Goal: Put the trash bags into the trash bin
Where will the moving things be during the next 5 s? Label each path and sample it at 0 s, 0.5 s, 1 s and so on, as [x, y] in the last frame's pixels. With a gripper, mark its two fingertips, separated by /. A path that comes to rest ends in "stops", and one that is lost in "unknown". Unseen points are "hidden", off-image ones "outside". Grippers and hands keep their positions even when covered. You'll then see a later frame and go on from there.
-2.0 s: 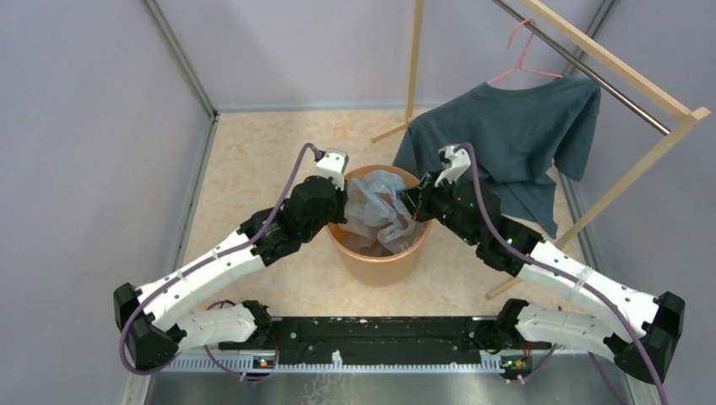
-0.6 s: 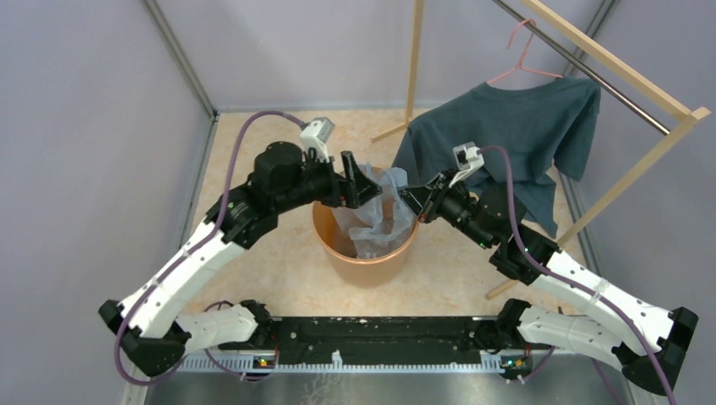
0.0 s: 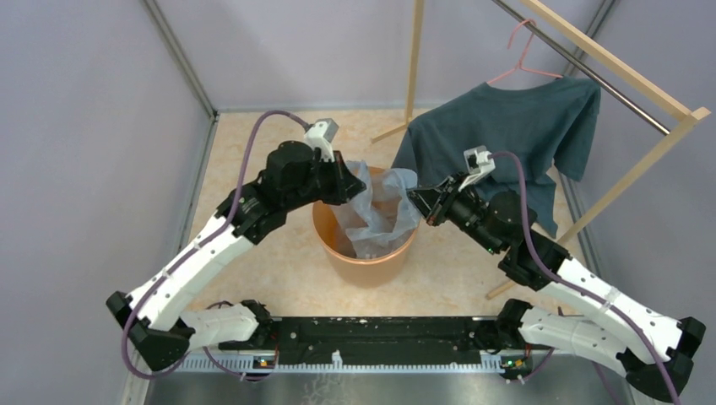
translucent blue trash bag: [376, 211] [369, 210] [369, 218] [368, 225] [368, 229] [368, 228] [366, 227] [365, 226] [365, 223] stops
robot's left gripper: [364, 185]/[364, 185] [310, 216]/[310, 216] [291, 245]/[291, 245] [292, 259]/[292, 259] [303, 266]/[303, 266] [311, 261]/[311, 261] [304, 253]/[313, 249] [275, 247]/[293, 237] [288, 227]/[302, 224] [293, 209]/[293, 209] [291, 177]/[291, 177]
robot's right gripper: [406, 189]/[406, 189] [429, 199]/[429, 199] [441, 212]/[441, 212] [445, 232]/[445, 232] [441, 242]/[441, 242] [438, 225]/[438, 225] [435, 220]/[440, 219] [435, 217]/[458, 211] [423, 200]/[432, 196] [425, 186]/[425, 186] [425, 189]/[425, 189]

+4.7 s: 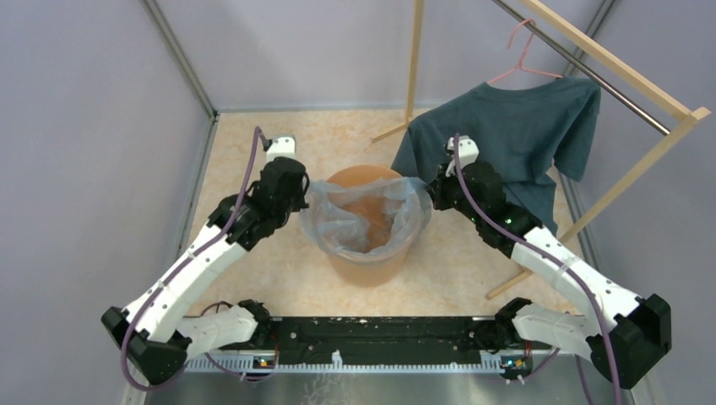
robot's left gripper: [294, 191]/[294, 191] [304, 190]/[304, 190] [312, 192]/[312, 192] [312, 191]/[312, 191] [312, 190]/[312, 190] [305, 180]/[305, 180] [311, 188]/[311, 188] [303, 206]/[303, 206] [271, 221]/[296, 212] [301, 234]/[317, 226] [318, 253]/[320, 252]
robot's right gripper: [427, 185]/[427, 185] [421, 187]/[421, 187] [436, 192]/[456, 184] [424, 210]/[438, 200] [421, 203]/[427, 199] [430, 183]/[430, 183] [426, 192]/[426, 192] [421, 201]/[421, 201] [430, 203]/[452, 200] [410, 234]/[427, 234] [407, 243]/[413, 243]

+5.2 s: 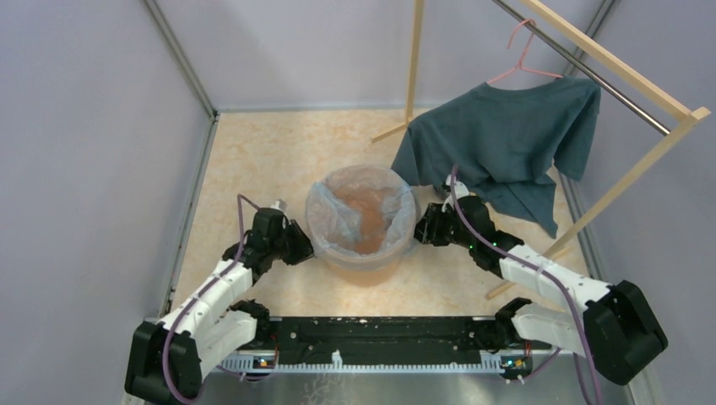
orange trash bin: [361, 225] [361, 225] [363, 225] [364, 225] [365, 224] [375, 216] [364, 217] [356, 217] stops
robot's left gripper: [317, 252]/[320, 250] [317, 266]/[325, 260] stops
robot's right gripper: [410, 231]/[420, 231] [415, 234]/[438, 234] [410, 174]/[439, 163] [374, 213]/[381, 209] [346, 217]/[362, 207] [361, 209]/[379, 203] [329, 226]/[351, 213] [322, 239]/[342, 226] [348, 214]/[371, 201] [331, 240]/[353, 225] [341, 241]/[363, 227]

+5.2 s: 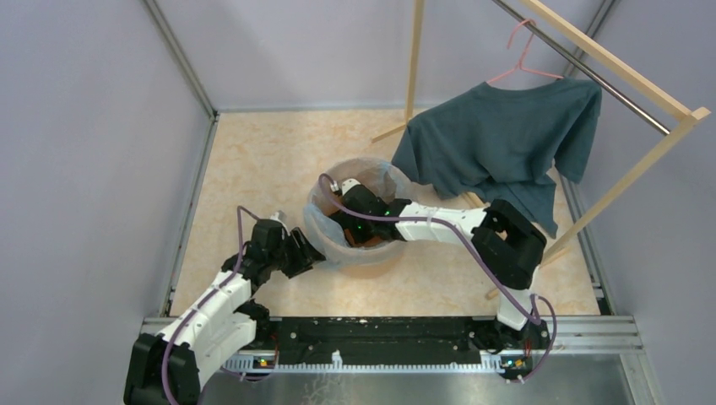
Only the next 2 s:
robot's left gripper: [311, 266]/[324, 257] [300, 264]/[319, 249] [272, 230]/[293, 215] [223, 188]/[254, 188] [193, 166]/[231, 180]
robot's right gripper: [342, 242]/[364, 229] [343, 222]/[370, 206] [350, 205]/[379, 186] [376, 176]/[408, 152] [475, 147]/[512, 125]

